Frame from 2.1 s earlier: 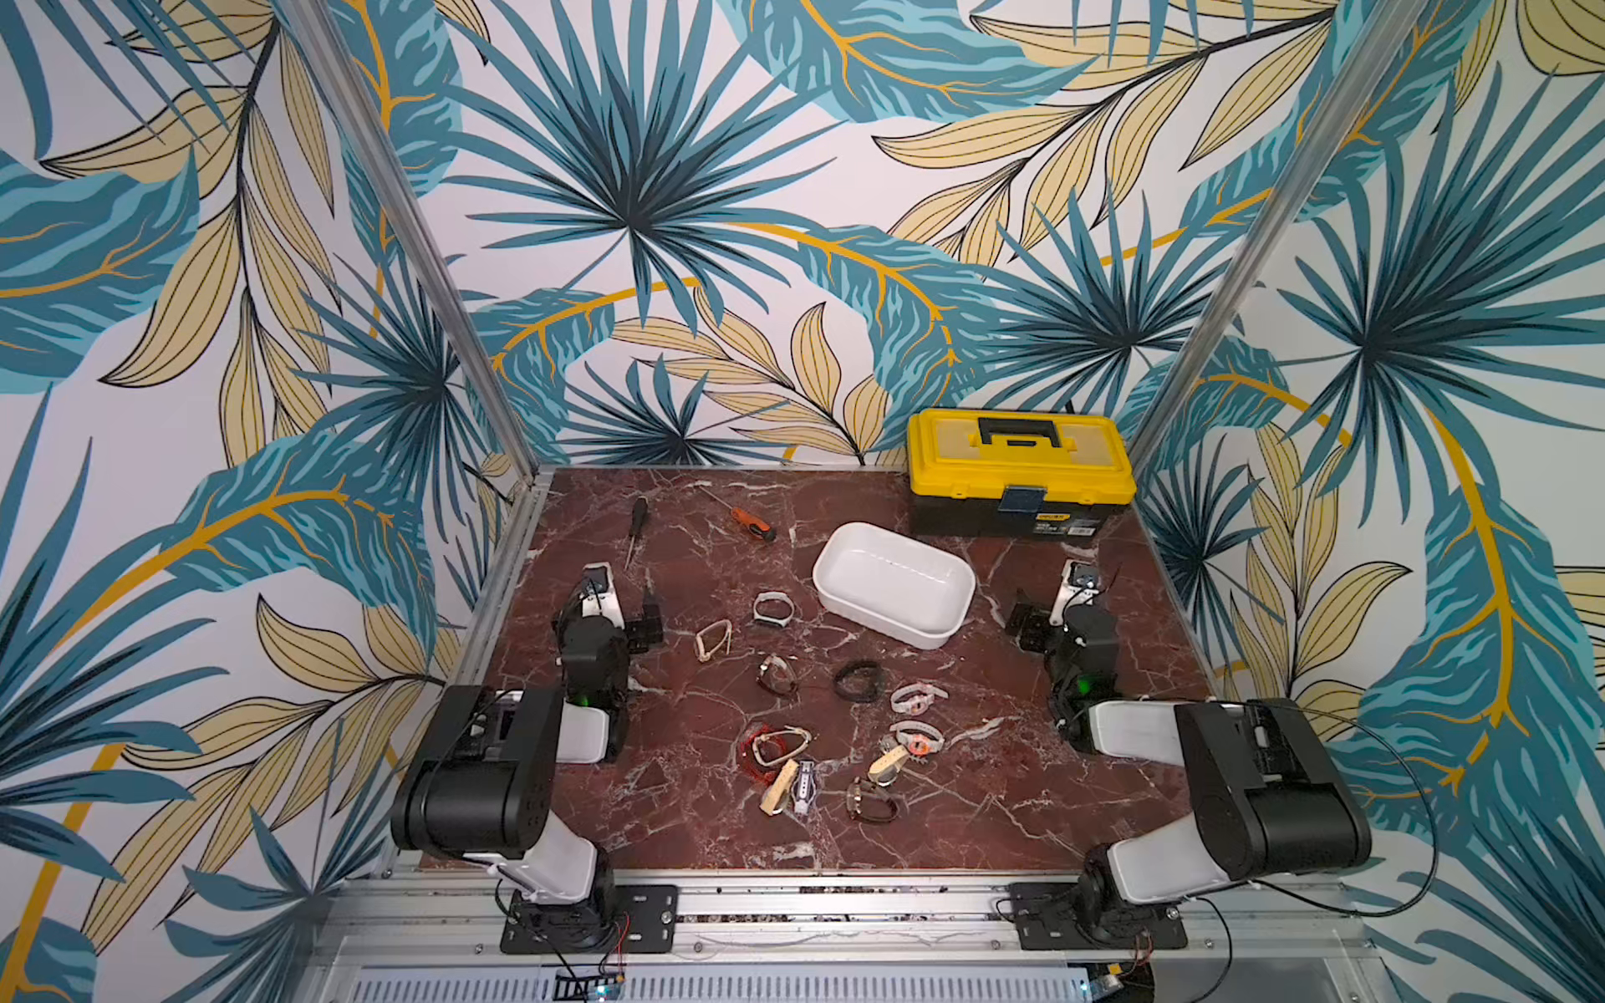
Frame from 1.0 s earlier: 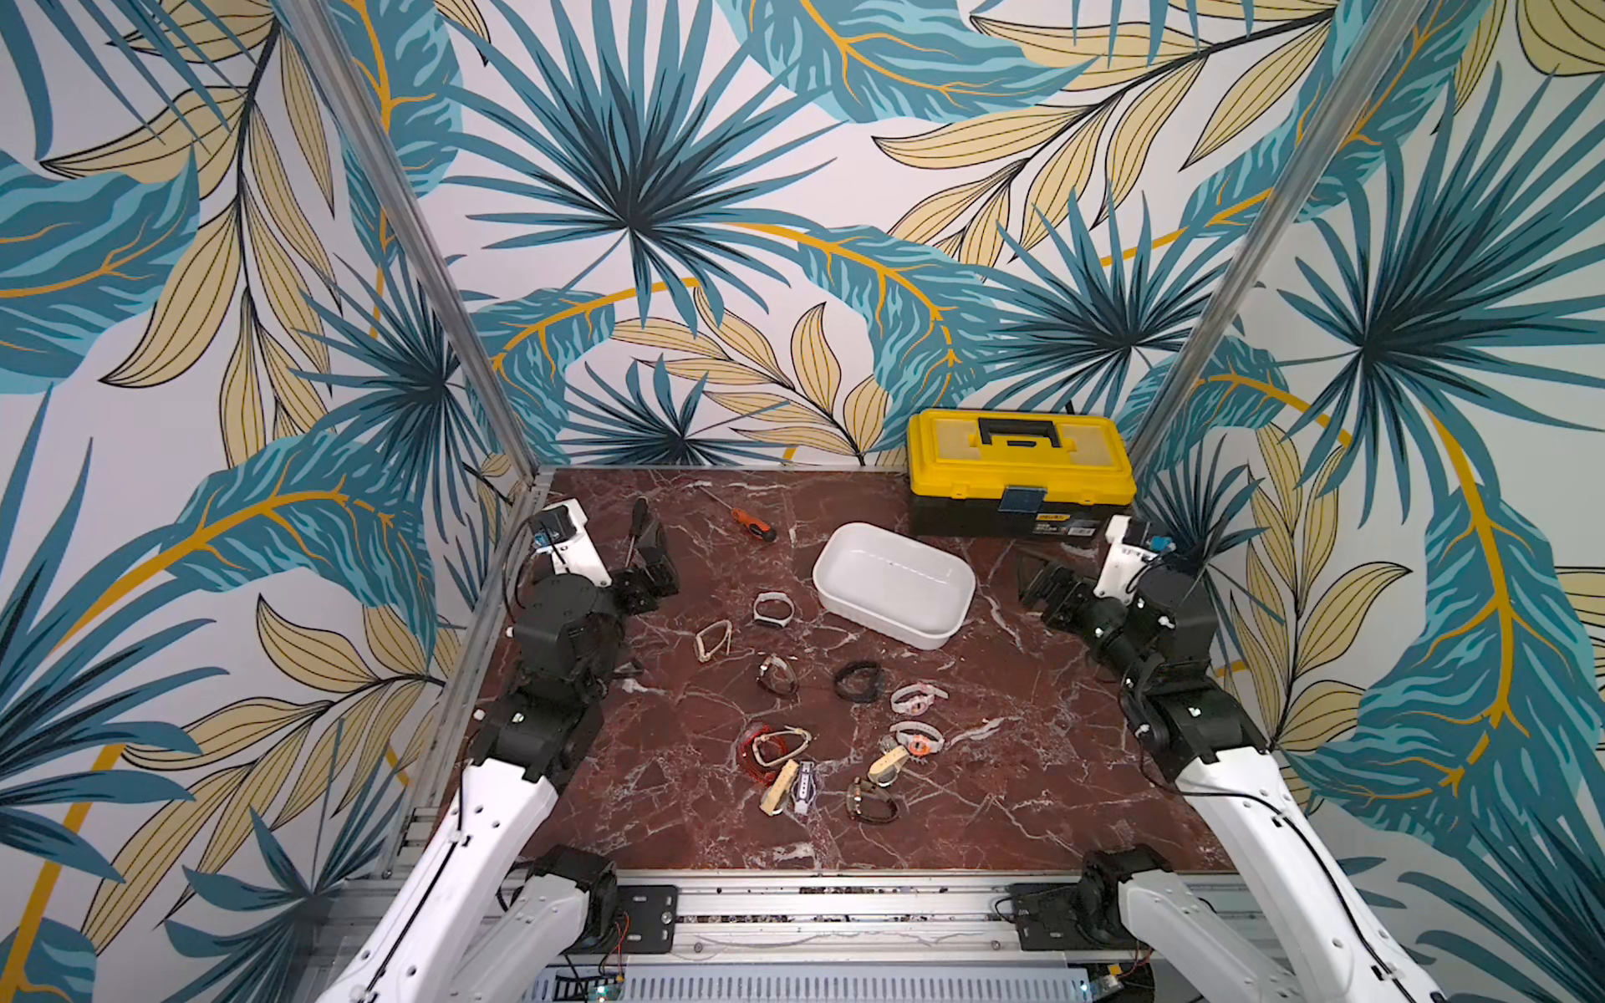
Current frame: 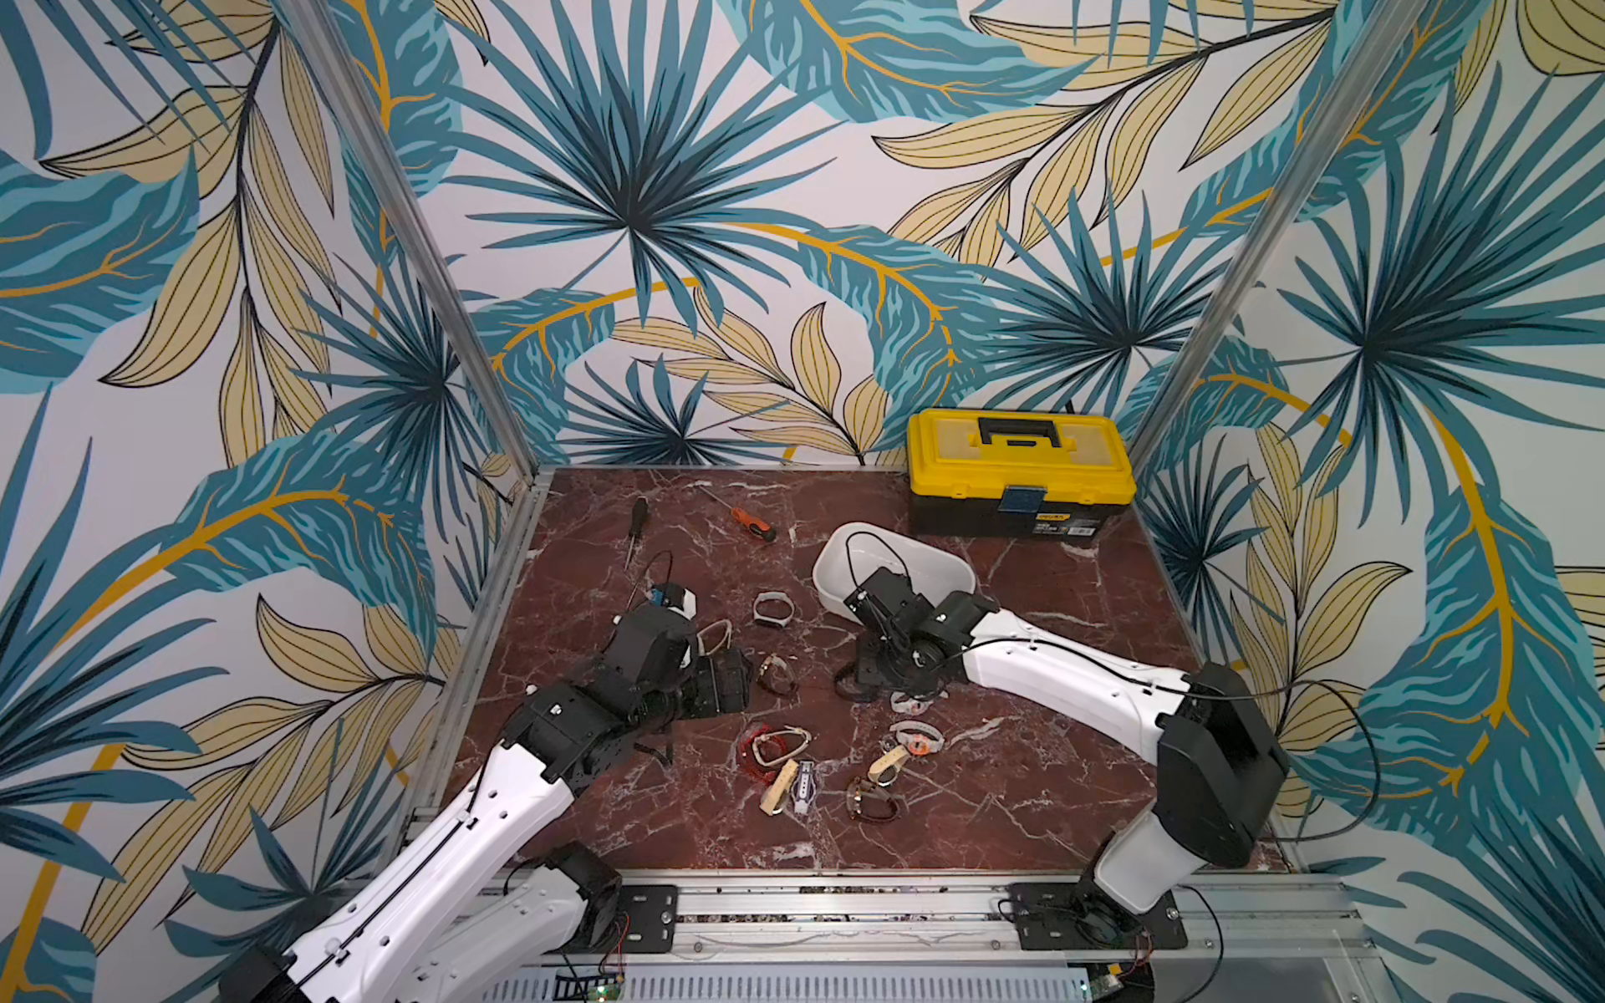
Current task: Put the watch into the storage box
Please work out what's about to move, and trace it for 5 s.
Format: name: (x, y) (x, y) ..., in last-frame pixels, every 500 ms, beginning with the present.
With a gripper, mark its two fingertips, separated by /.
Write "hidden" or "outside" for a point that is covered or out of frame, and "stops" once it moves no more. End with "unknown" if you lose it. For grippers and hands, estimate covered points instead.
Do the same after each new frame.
black watch: (858, 680) (858, 680) (860, 671) (863, 656) (885, 624) (917, 590) (921, 592) (923, 592) (923, 592) (920, 594) (905, 598)
robot's left gripper: (685, 677)/(752, 669) (686, 678)/(752, 672) (687, 679)/(752, 673) (685, 677)/(750, 673) (690, 673)/(755, 670) (695, 676)/(760, 672) (698, 677)/(763, 674) (700, 678)/(764, 674) (693, 675)/(758, 668) (650, 658)/(715, 638) (652, 666)/(712, 644)
robot's right gripper: (860, 670)/(895, 674) (858, 672)/(886, 673) (863, 675)/(883, 675) (870, 672)/(880, 672) (896, 582)/(907, 582) (930, 584)/(940, 583) (935, 581)/(944, 580) (922, 581)/(950, 577) (875, 557)/(876, 557) (826, 598)/(827, 598) (812, 641)/(813, 641)

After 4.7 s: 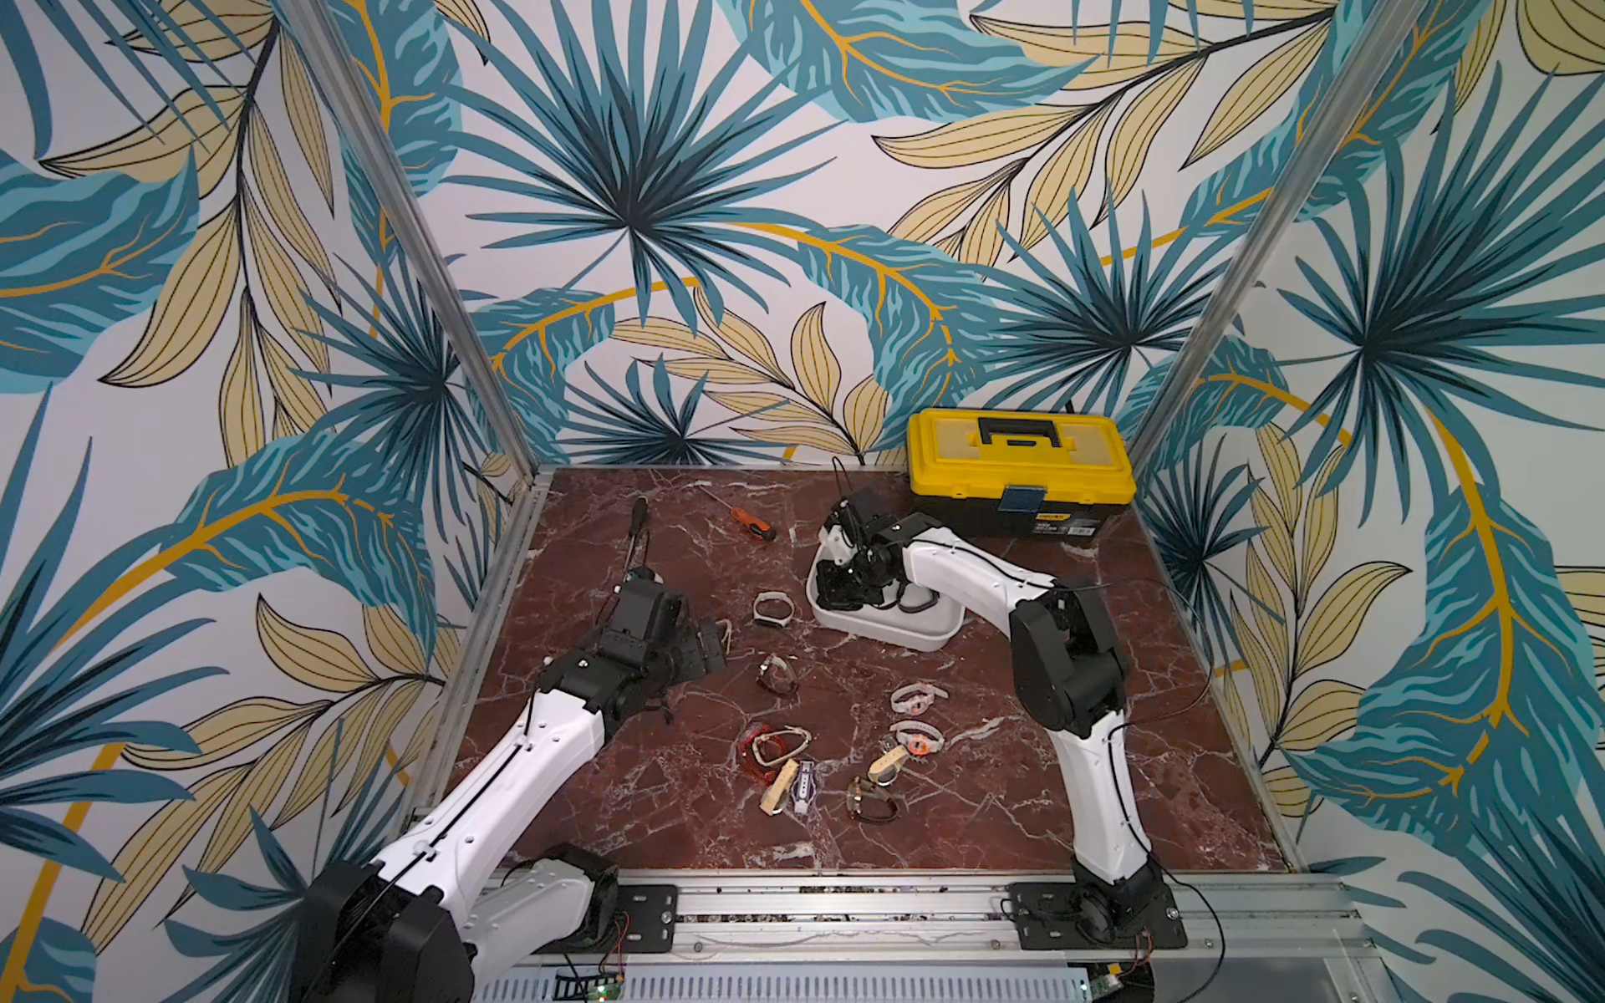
thin beige watch: (715, 639) (715, 639) (715, 639) (713, 639) (710, 638) (741, 616) (812, 582) (823, 602) stops
robot's left gripper: (653, 659)/(716, 639) (658, 672)/(714, 652) (667, 643)/(705, 629) (675, 646)/(708, 635) (691, 649)/(700, 647) (697, 623)/(703, 623) (797, 573)/(802, 575) (807, 584)/(812, 587) (811, 597)/(815, 601) (803, 584)/(827, 606) (788, 552)/(833, 573)
robot's right gripper: (819, 604)/(819, 604) (813, 644)/(813, 643) (833, 594)/(866, 589) (907, 625)/(950, 619) (914, 633)/(958, 628) (919, 633)/(964, 628) (963, 631)/(1009, 634) (972, 647)/(1018, 653) (971, 653)/(1017, 658) (953, 673)/(996, 679) (935, 730)/(973, 739)

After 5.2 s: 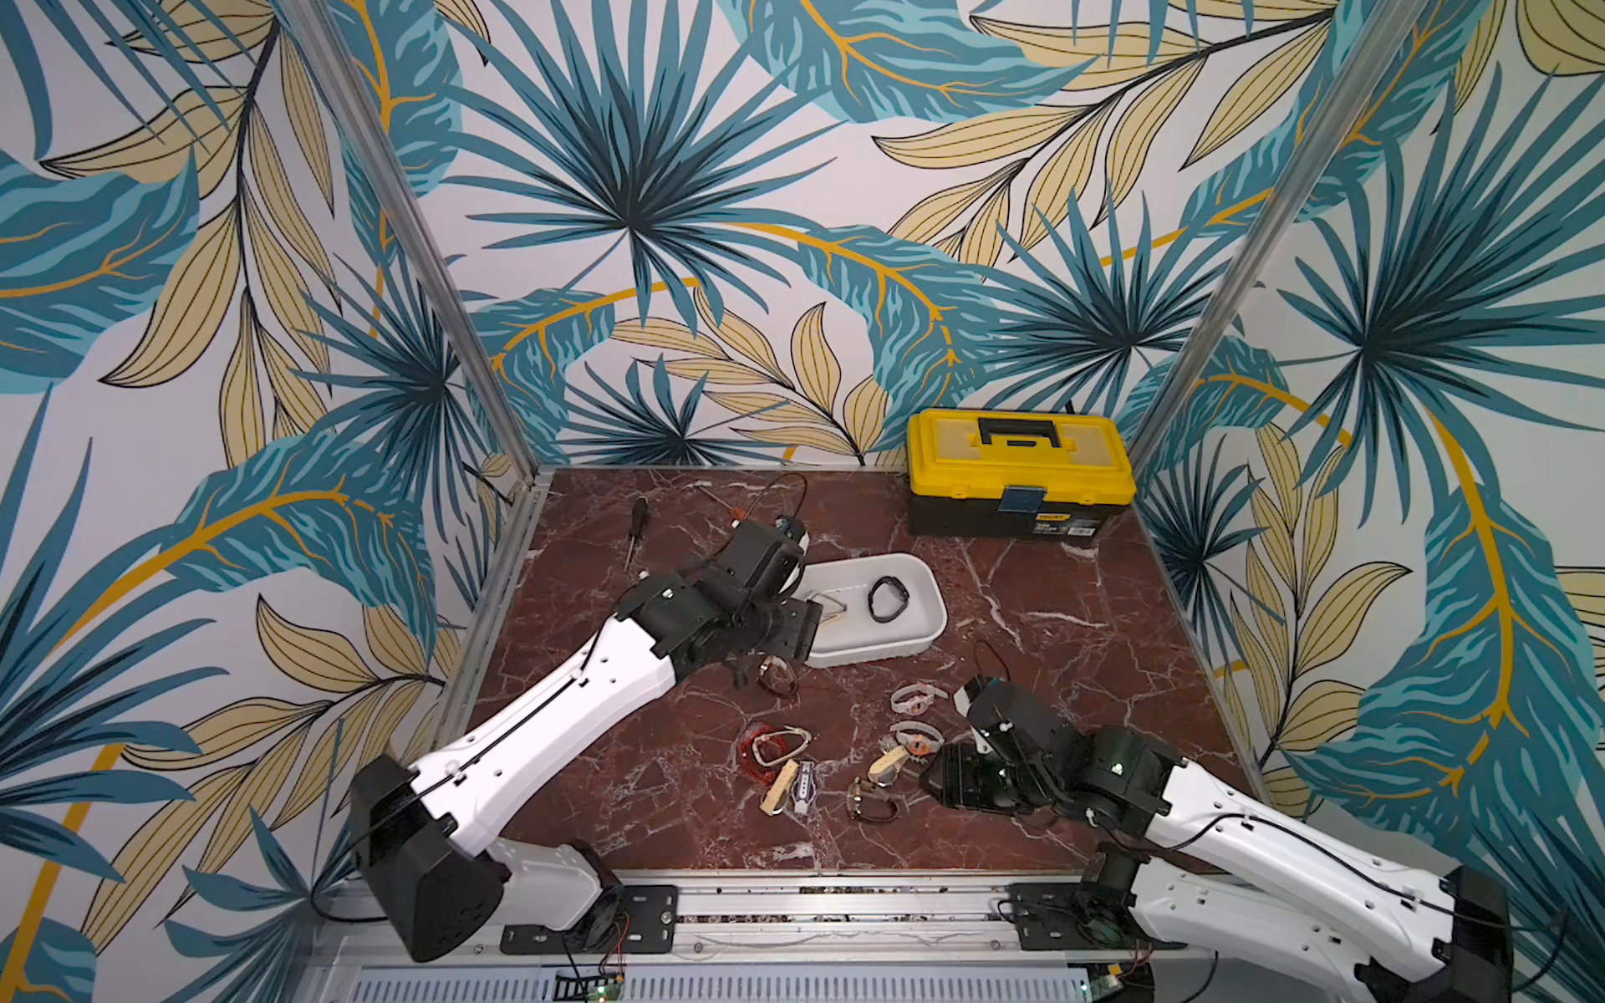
dark brown watch: (873, 805) (873, 805) (872, 805) (868, 803) (856, 791) (839, 729) (836, 639) (824, 638) stops
robot's left gripper: (767, 607)/(817, 624) (727, 678)/(779, 689) (722, 692)/(773, 702) (721, 695)/(772, 704) (719, 700)/(771, 710) (714, 697)/(766, 706) (717, 698)/(769, 707) (718, 695)/(770, 705) (722, 694)/(773, 703) (734, 688)/(786, 698) (797, 715)/(843, 752)
robot's right gripper: (922, 780)/(955, 785) (863, 802)/(895, 800) (846, 800)/(874, 798) (842, 798)/(860, 796) (846, 789)/(853, 788) (820, 701)/(827, 699) (821, 619)/(827, 617) (807, 638)/(812, 636) (805, 652)/(811, 650) (798, 626)/(825, 617) (899, 687)/(948, 691)

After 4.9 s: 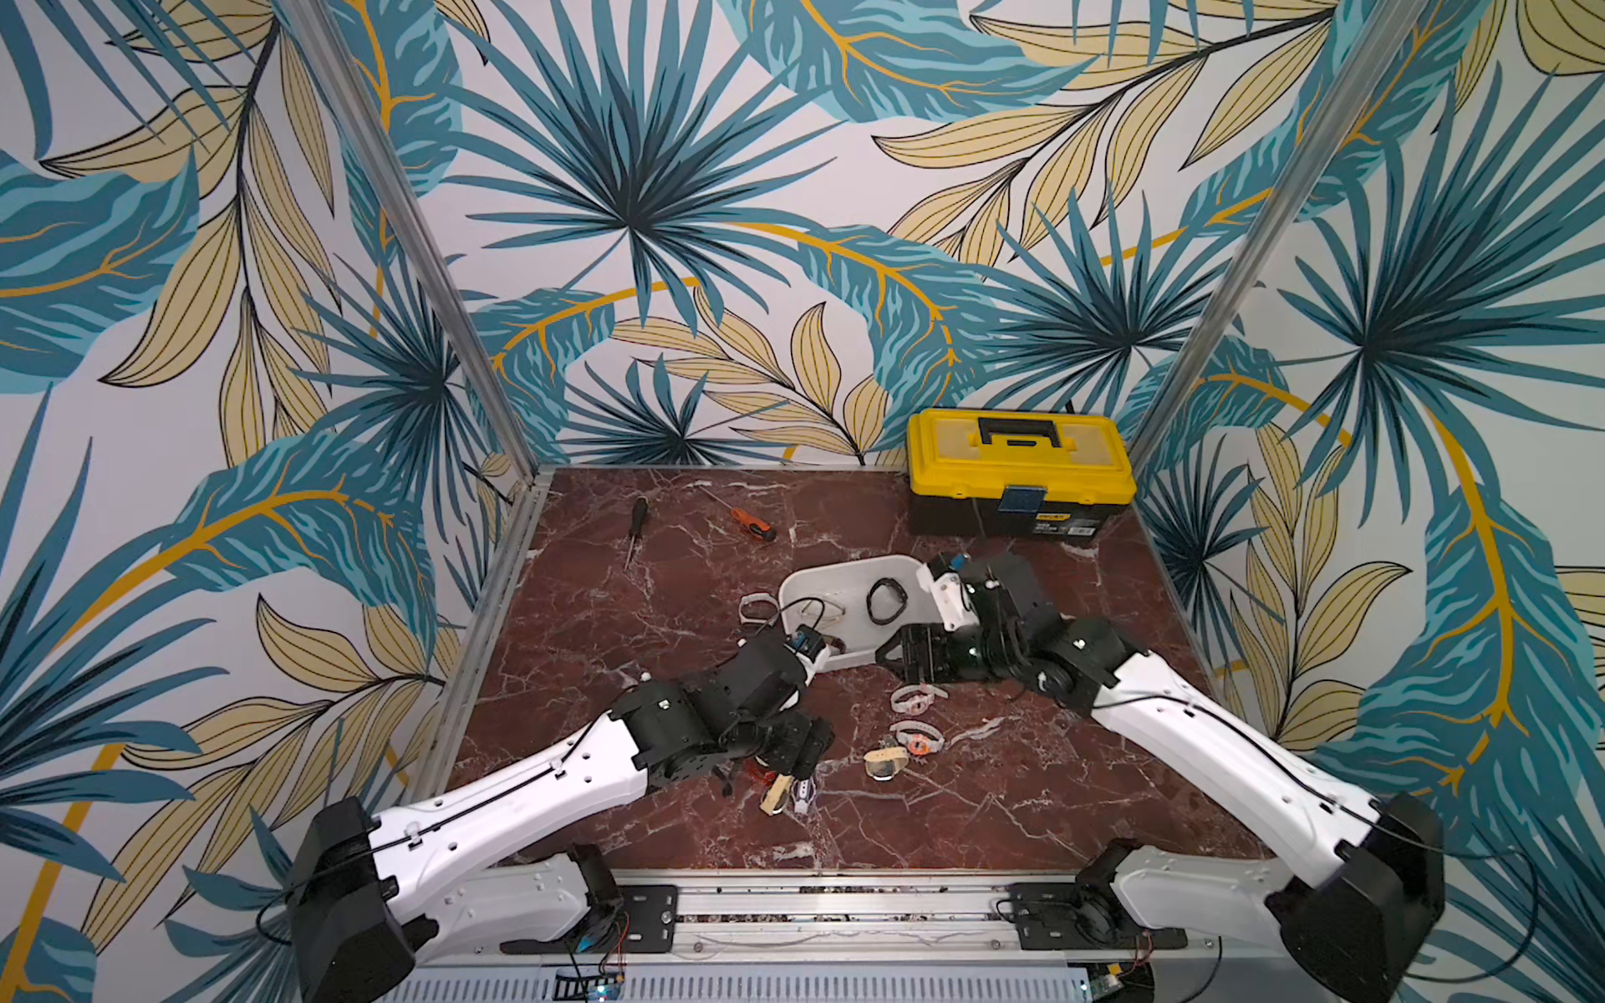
tan strap watch: (885, 762) (885, 762) hidden hidden (893, 755) (900, 677) (888, 624) (889, 618) (896, 619) (898, 629) (902, 632)
robot's left gripper: (784, 708)/(831, 739) (842, 728)/(878, 776) (863, 738)/(892, 787) (886, 731)/(895, 746) (891, 743)/(893, 746) (898, 637)/(902, 639) (873, 604)/(877, 604) (880, 607)/(884, 607) (887, 606)/(890, 606) (899, 619)/(906, 619) (883, 616)/(912, 613)
robot's right gripper: (876, 654)/(919, 652) (968, 740)/(1026, 759) (994, 754)/(1058, 778) (998, 756)/(1060, 781) (994, 759)/(1057, 783) (983, 750)/(1040, 766) (955, 709)/(1015, 719) (930, 681)/(989, 687) stops

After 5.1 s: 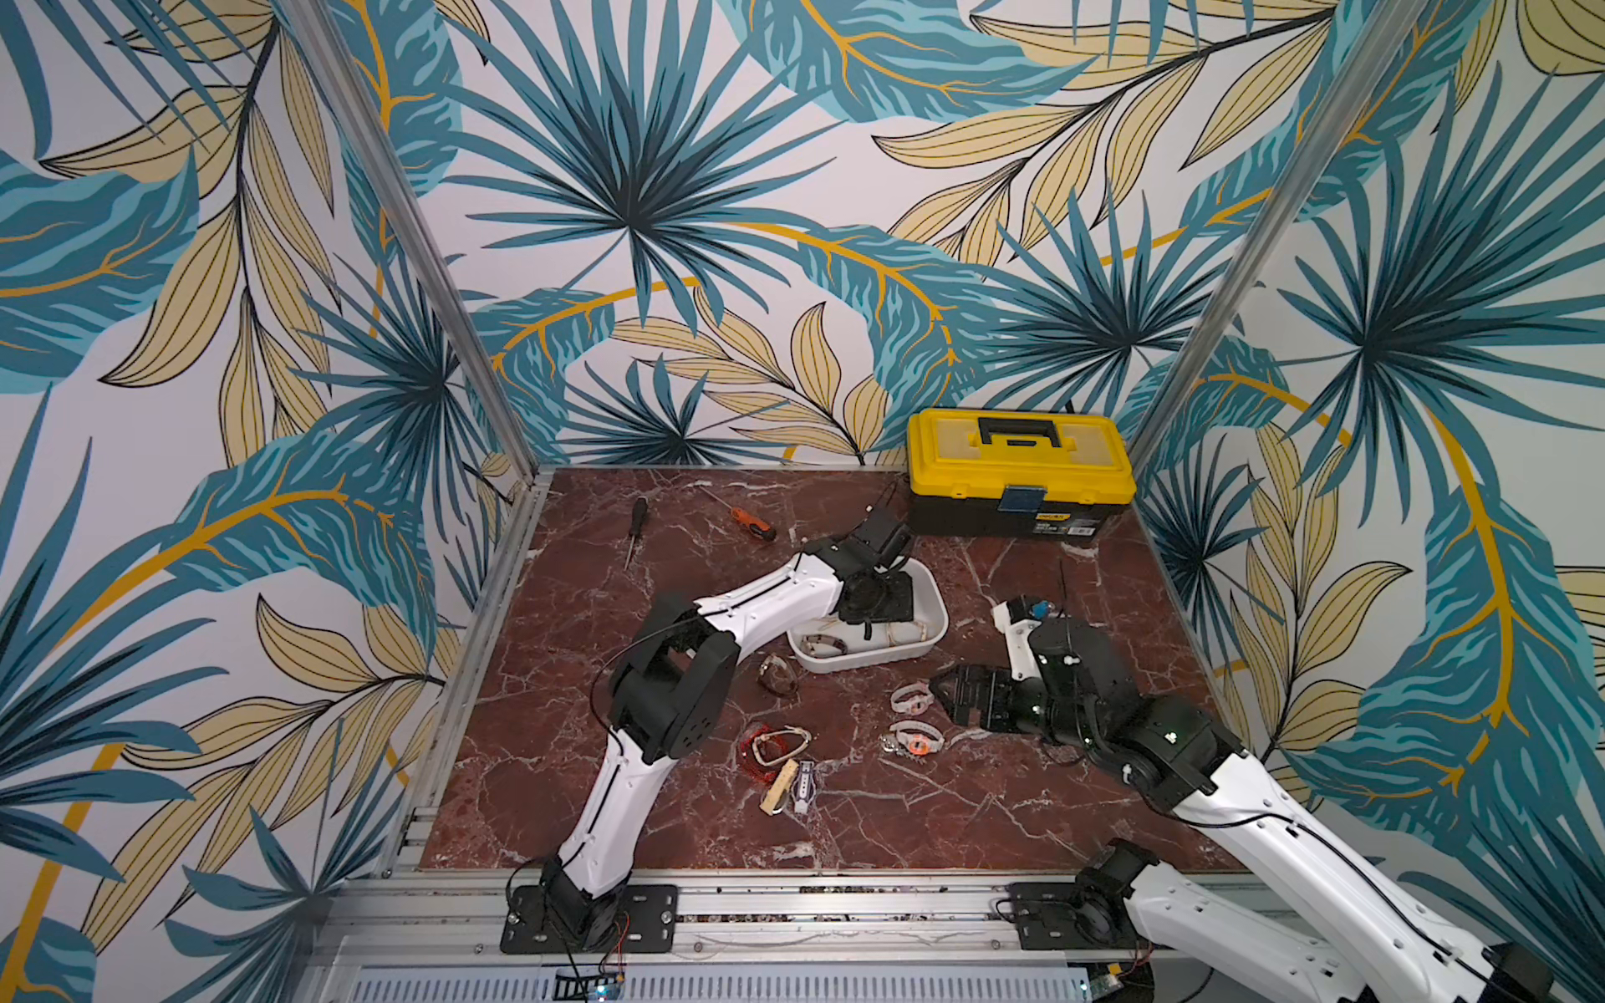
robot's left gripper: (878, 611)/(911, 609) (863, 583)/(911, 594) (784, 672)/(846, 716) (762, 682)/(825, 727) (760, 686)/(822, 732) stops
robot's right gripper: (932, 683)/(990, 689) (925, 691)/(983, 697) (915, 715)/(968, 730) (921, 696)/(967, 722) (913, 689)/(951, 712) (915, 694)/(943, 710) (920, 694)/(933, 701) (927, 690)/(944, 697) (910, 685)/(942, 696) (914, 698)/(942, 707) (916, 706)/(943, 713)

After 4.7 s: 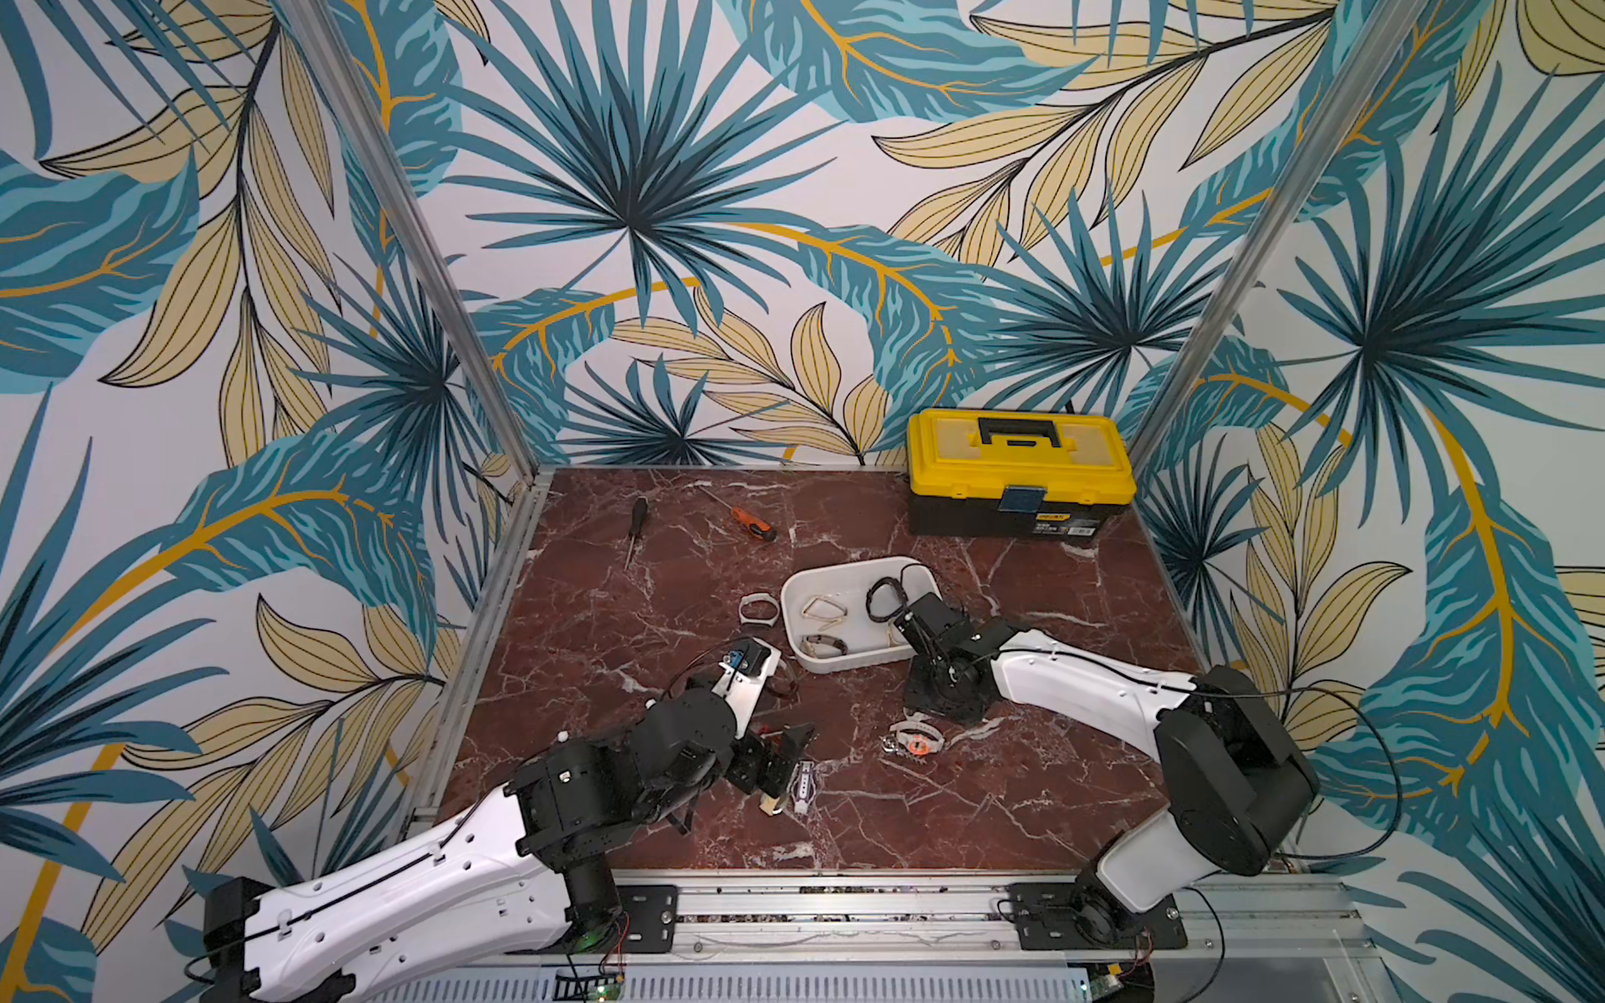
pink and white watch: (928, 707) (930, 707) (933, 707) (933, 672) (932, 633) (924, 615) stops
robot's left gripper: (748, 688)/(812, 730) (747, 687)/(811, 728) (746, 686)/(809, 726) (745, 685)/(809, 726) (753, 686)/(816, 728) (749, 686)/(813, 728) (749, 686)/(813, 728) (751, 688)/(814, 729) (763, 693)/(825, 734) (838, 727)/(894, 771) (889, 735)/(948, 761)
robot's right gripper: (915, 699)/(942, 708) (920, 706)/(940, 711) (933, 706)/(941, 708) (945, 688)/(953, 689) (917, 611)/(926, 611) (912, 608)/(920, 607) (922, 617)/(929, 615) (919, 619)/(938, 616) (917, 601)/(960, 601) (963, 701)/(1015, 699) (992, 750)/(1040, 750)

